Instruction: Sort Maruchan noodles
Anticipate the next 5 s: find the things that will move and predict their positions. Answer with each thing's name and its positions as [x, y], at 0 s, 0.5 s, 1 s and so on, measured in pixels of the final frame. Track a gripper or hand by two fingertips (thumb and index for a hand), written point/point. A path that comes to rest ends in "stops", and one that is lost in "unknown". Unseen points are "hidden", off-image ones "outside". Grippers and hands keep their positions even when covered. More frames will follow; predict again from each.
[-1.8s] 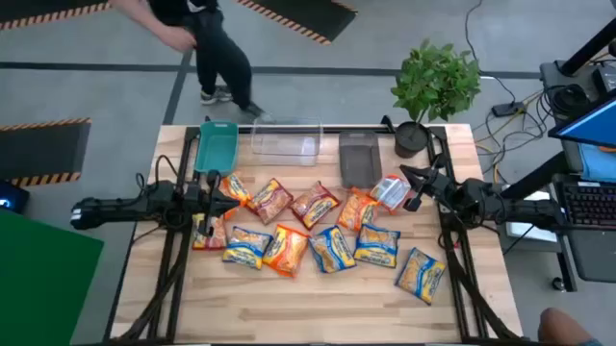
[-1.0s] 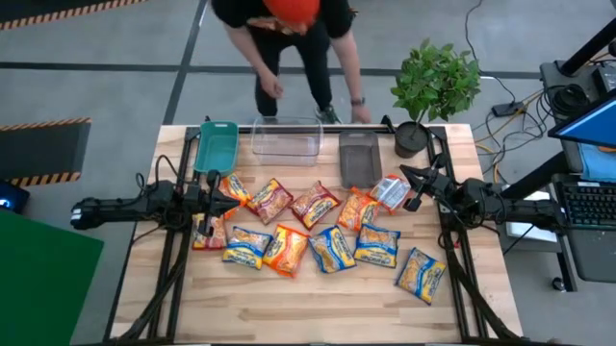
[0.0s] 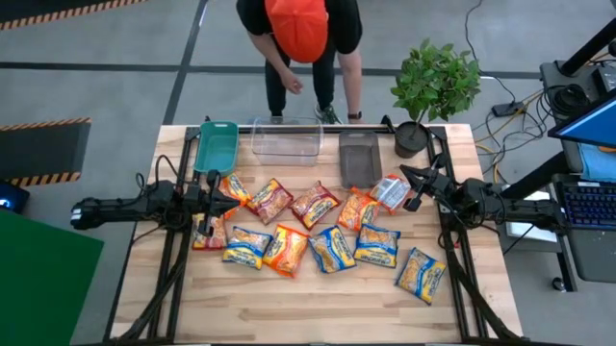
hand on the left: [301, 86]/[298, 93] [299, 86]/[296, 94] [303, 89]/[299, 97] [306, 90]/[302, 98] [304, 98]/[300, 105] [301, 108]/[297, 115] [298, 117]/[294, 124] [289, 122]/[284, 129] outside outside outside
robot's left gripper: [241, 203]/[241, 203] [241, 203]/[241, 203] [241, 203]/[241, 203] [189, 182]/[189, 182] [172, 170]/[172, 170] [232, 174]/[232, 174] [275, 195]/[275, 195] [293, 217]/[293, 217] [304, 219]/[304, 219] [306, 220]/[306, 220] [300, 218]/[300, 218]
robot's right gripper: [394, 169]/[394, 169] [394, 169]/[394, 169] [394, 169]/[394, 169] [387, 181]/[387, 181] [382, 182]/[382, 182] [371, 179]/[371, 179] [350, 206]/[350, 206] [341, 219]/[341, 219] [328, 217]/[328, 217] [324, 207]/[324, 207] [322, 204]/[322, 204]

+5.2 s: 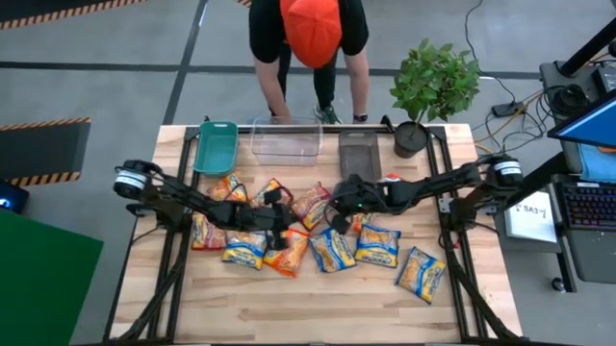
hand on the left: outside outside [292, 121]/[287, 128] [287, 85]/[281, 91] [266, 61]/[261, 66] [234, 45]/[230, 51] [205, 27]/[201, 33] [189, 13]/[186, 21] outside outside outside
hand on the right: outside outside [344, 123]/[348, 130] [320, 76]/[324, 82] [303, 47]/[307, 53] [290, 29]/[296, 35] [283, 18]/[289, 25] outside outside outside outside
robot's right gripper: [326, 203]/[326, 203] [327, 202]/[327, 202] [327, 200]/[327, 200] [328, 201]/[328, 201] [328, 201]/[328, 201] [327, 200]/[327, 200] [328, 202]/[328, 202] [329, 205]/[336, 201] [329, 203]/[341, 197] [323, 206]/[334, 200] [315, 209]/[324, 202]

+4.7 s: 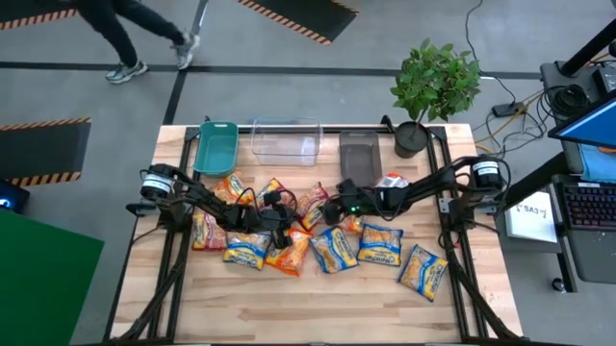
dark red noodle packet: [315, 205] [313, 205] [311, 206] [313, 202] [327, 181] [341, 159] [354, 143] [361, 145] [360, 150] [360, 154] [360, 158]
robot's left gripper: [299, 217]/[299, 217] [299, 217]/[299, 217] [299, 217]/[299, 217] [299, 217]/[299, 217] [300, 216]/[300, 216] [292, 204]/[292, 204] [284, 197]/[284, 197] stops
robot's right gripper: [318, 208]/[327, 202] [312, 210]/[320, 203] [307, 211]/[313, 204] [308, 209]/[308, 209] [310, 203]/[310, 203] [322, 175]/[322, 175] [351, 145]/[351, 145] [353, 149]/[353, 149] [351, 154]/[352, 154] [355, 155]/[357, 154] [361, 153]/[361, 153]

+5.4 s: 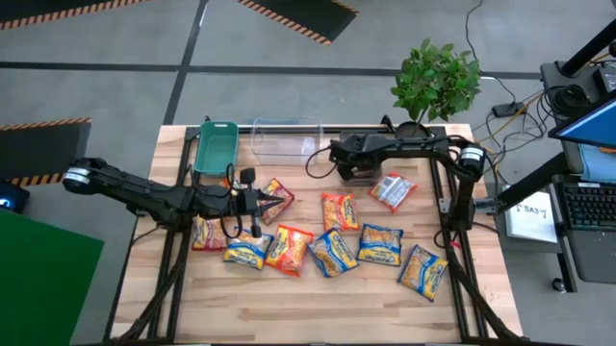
orange noodle packet: [230, 195] [230, 195] [230, 195] [230, 195] [230, 195] [230, 195] [230, 195] [230, 195] [231, 195] [243, 193] [275, 180]
robot's left gripper: [284, 199]/[284, 199] [284, 199]/[284, 199] [284, 199]/[284, 199] [284, 199]/[284, 199] [284, 206]/[284, 206] [284, 219]/[285, 224] [232, 205]/[240, 216] [231, 201]/[239, 210] [235, 204]/[239, 209] [246, 203]/[246, 203] [275, 179]/[275, 179]
robot's right gripper: [364, 158]/[364, 158] [362, 156]/[362, 156] [359, 157]/[359, 157] [348, 171]/[348, 171] [344, 199]/[344, 199] [354, 192]/[354, 192] [357, 187]/[357, 187] stops

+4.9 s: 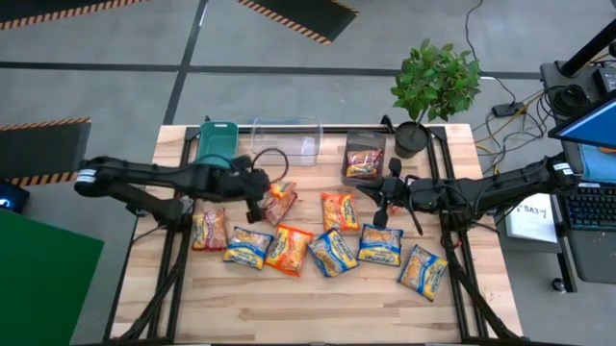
orange noodle packet: [270, 189] [293, 144] [291, 133] [290, 138] [290, 143] [290, 147] stops
robot's left gripper: [268, 187]/[268, 187] [284, 136]/[284, 136] [289, 126]/[289, 126] [289, 137]/[290, 139] [287, 139]/[288, 144] [291, 145]/[291, 145] [289, 148]/[289, 148] [284, 153]/[284, 153] [289, 153]/[289, 153] [288, 216]/[288, 216] [292, 233]/[292, 233]
robot's right gripper: [357, 187]/[357, 187] [357, 187]/[357, 187] [357, 188]/[357, 188] [357, 188]/[357, 188] [357, 188]/[357, 188] [357, 188]/[357, 188] [358, 188]/[358, 188] [358, 188]/[358, 188] [357, 190]/[357, 190] [345, 219]/[345, 219] [353, 262]/[353, 262]

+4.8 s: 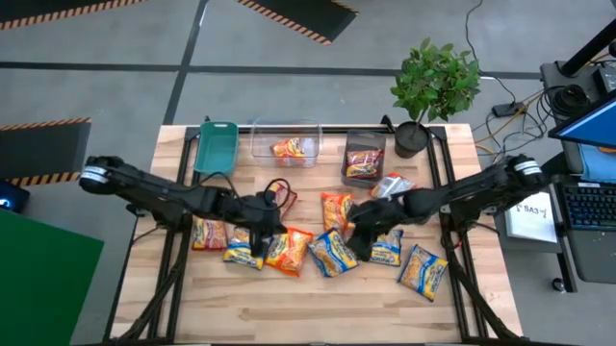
blue noodle packet: [333, 253] [332, 253] [332, 253] [331, 254] [331, 254] [333, 257] [333, 258] [308, 229] [276, 194] [244, 159] [221, 141]
robot's left gripper: [287, 232]/[287, 232] [299, 235]/[299, 236] [309, 238]/[309, 245] [311, 231]/[315, 242] [315, 238]/[319, 248] [320, 245]/[324, 256] [324, 253]/[324, 255] [324, 251]/[324, 251] [300, 210]/[300, 210] [246, 150]/[246, 150] [219, 126]/[219, 126]
robot's right gripper: [345, 248]/[345, 248] [351, 269]/[351, 269] [350, 258]/[350, 258] [349, 258]/[349, 258] [348, 257]/[348, 257] [348, 257]/[348, 257] [347, 256]/[347, 256] [347, 247]/[347, 247] [351, 225]/[351, 225] [347, 216]/[347, 216] [345, 210]/[345, 210]

